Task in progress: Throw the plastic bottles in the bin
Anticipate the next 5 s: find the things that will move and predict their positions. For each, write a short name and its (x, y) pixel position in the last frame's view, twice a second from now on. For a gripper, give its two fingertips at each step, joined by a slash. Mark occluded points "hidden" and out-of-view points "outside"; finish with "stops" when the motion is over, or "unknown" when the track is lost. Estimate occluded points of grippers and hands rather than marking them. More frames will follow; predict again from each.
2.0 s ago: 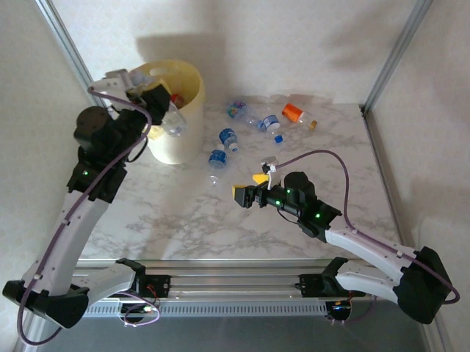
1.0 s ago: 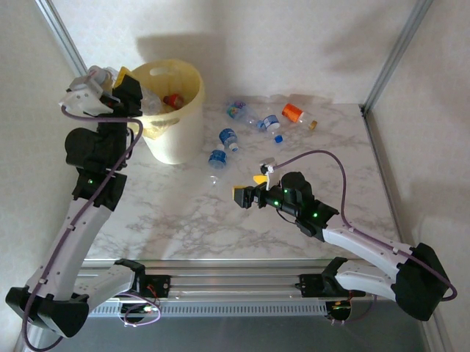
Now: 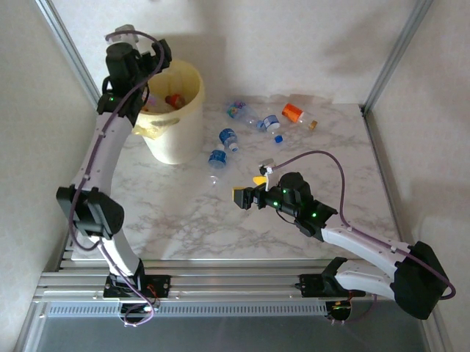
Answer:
clear plastic bottle: (156, 103) (171, 103) (171, 103) (171, 103) (171, 103) (171, 103) (171, 103) (171, 103) hidden (171, 103) (171, 103)
blue-label bottle with white cap: (217, 164) (217, 164) (217, 164) (217, 164) (217, 164) (215, 164) (214, 162) (224, 133) (184, 98) (140, 71) (160, 76)
robot's left gripper: (134, 52)/(161, 43) (137, 61)/(169, 57) (197, 119)/(223, 122) (211, 154)/(232, 159) (208, 163)/(228, 167) (209, 165)/(223, 167) (209, 163)/(222, 166) (217, 136)/(231, 138) (180, 97)/(197, 98) (135, 73)/(152, 70) (145, 77)/(172, 69)

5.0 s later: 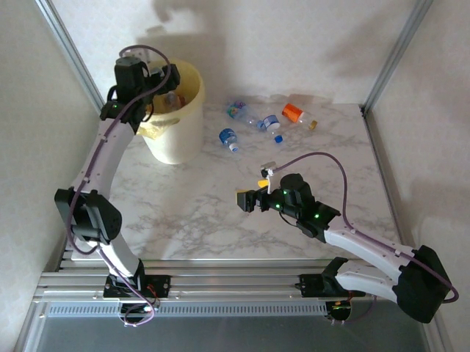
blue-label bottle with white cap: (160, 76) (175, 82) stops
blue-label bottle with white cap: (227, 136) (227, 136) (227, 136) (227, 136) (227, 136) (227, 136) (226, 135) (225, 135) (231, 139) (232, 137) (231, 154)
robot's left gripper: (145, 76)/(172, 69) (149, 75)/(178, 73) (169, 125)/(195, 129) (167, 142)/(190, 146) (164, 147)/(187, 151) (164, 149)/(188, 153) (165, 150)/(188, 154) (165, 150)/(188, 153) (171, 149)/(194, 151) (200, 152)/(219, 151) (214, 150)/(231, 144)
robot's right gripper: (237, 193)/(258, 183) (243, 185)/(265, 183) (246, 177)/(266, 177) (233, 145)/(250, 146) (228, 142)/(243, 144) (226, 142)/(239, 145) (226, 143)/(236, 146) (226, 145)/(232, 146) (232, 151)/(236, 153) (233, 154)/(238, 154) (233, 172)/(237, 170)

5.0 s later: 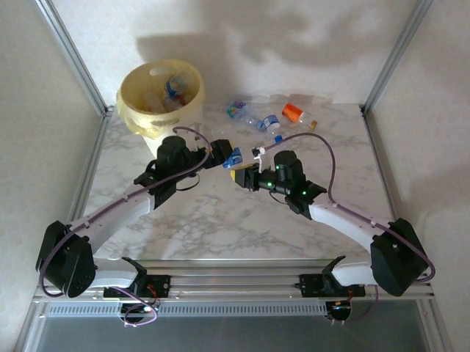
blue-label bottle with white cap: (231, 154) (229, 158) (228, 160) (206, 139) (162, 99) (130, 79) (151, 88) (159, 90) stops
robot's left gripper: (214, 150)/(231, 144) (220, 147)/(231, 143) (223, 146)/(231, 143) (211, 131)/(221, 129) (131, 79)/(147, 76) (113, 60)/(130, 56) (136, 72)/(163, 66) (126, 74)/(156, 72) (157, 118)/(182, 123) (156, 125)/(181, 132) (155, 127)/(179, 133)
robot's right gripper: (233, 172)/(237, 170) (232, 179)/(236, 176) (230, 181)/(237, 176) (229, 184)/(245, 172) (232, 183)/(251, 170) (233, 183)/(252, 171) (243, 180)/(264, 172) (263, 159)/(285, 161) (271, 142)/(286, 144) (269, 135)/(283, 137) (271, 139)/(281, 140)

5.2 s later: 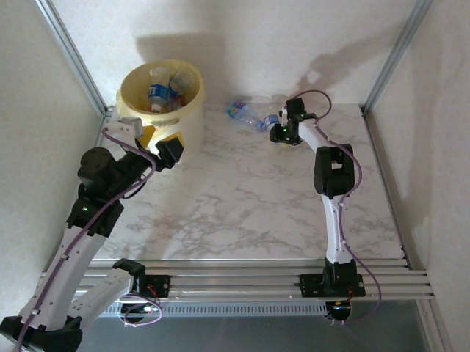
navy-label bottle with blue cap: (272, 123) (276, 135) (266, 143) (253, 150) (247, 154) (204, 124) (168, 96) (137, 70) (161, 102) stops
robot's left gripper: (155, 127)/(179, 133) (174, 130)/(196, 137) (220, 145)/(238, 145) (239, 145)/(253, 142) (246, 142)/(253, 140) (211, 121)/(220, 119) (96, 45)/(113, 39) (117, 52)/(142, 44) (117, 48)/(147, 39) (145, 82)/(175, 84) (152, 107)/(178, 113)
robot's right gripper: (273, 138)/(280, 139) (277, 153)/(282, 155) (261, 164)/(266, 165) (254, 173)/(258, 172) (249, 179)/(253, 177) (246, 180)/(264, 173) (251, 178)/(271, 173) (255, 177)/(275, 172) (275, 171)/(297, 174) (301, 160)/(323, 168) (310, 151)/(329, 161)

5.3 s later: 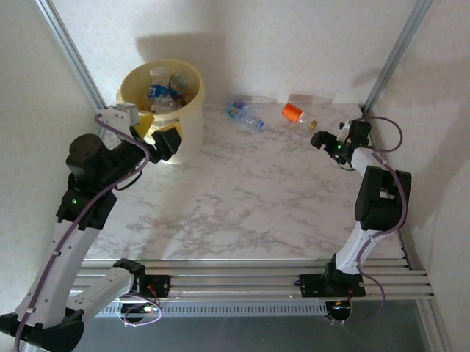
orange-label bottle: (297, 115) (297, 115) (297, 115) (295, 115) (289, 116) (281, 116) (269, 114) (264, 114) (265, 114) (267, 113) (269, 129)
robot's left gripper: (154, 116)/(178, 123) (153, 122)/(177, 130) (155, 122)/(179, 128) (156, 121)/(179, 125) (155, 123)/(179, 127) (152, 125)/(175, 128) (151, 126)/(174, 130) (151, 128)/(174, 132) (154, 129)/(176, 133) (157, 128)/(178, 133) (184, 135)/(202, 140)
robot's right gripper: (314, 141)/(330, 152) (314, 121)/(328, 131) (311, 118)/(323, 127) (300, 117)/(310, 125) (291, 123)/(302, 130) (284, 122)/(294, 127) (274, 124)/(287, 129) (263, 124)/(277, 129) (263, 125)/(273, 129) (264, 128)/(271, 131) (265, 147)/(272, 150)

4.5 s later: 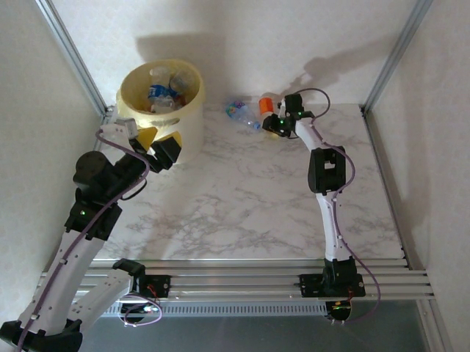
orange-label bottle: (267, 113) (269, 129) (263, 134) (253, 136) (242, 146) (214, 117) (146, 67) (143, 96) hidden hidden (143, 108)
robot's left gripper: (156, 128)/(178, 133) (183, 134)/(202, 139) (224, 149)/(239, 149) (244, 149)/(255, 146) (250, 143)/(257, 141) (223, 115)/(233, 112) (134, 53)/(150, 49) (127, 67)/(154, 63) (129, 65)/(161, 60) (153, 108)/(181, 110) (153, 134)/(177, 139)
robot's right gripper: (264, 128)/(271, 131) (265, 147)/(272, 150) (261, 157)/(268, 158) (251, 164)/(258, 163) (246, 175)/(252, 172) (242, 178)/(259, 171) (250, 177)/(271, 172) (251, 179)/(273, 175) (264, 172)/(286, 172) (267, 147)/(286, 151) (262, 122)/(277, 126)

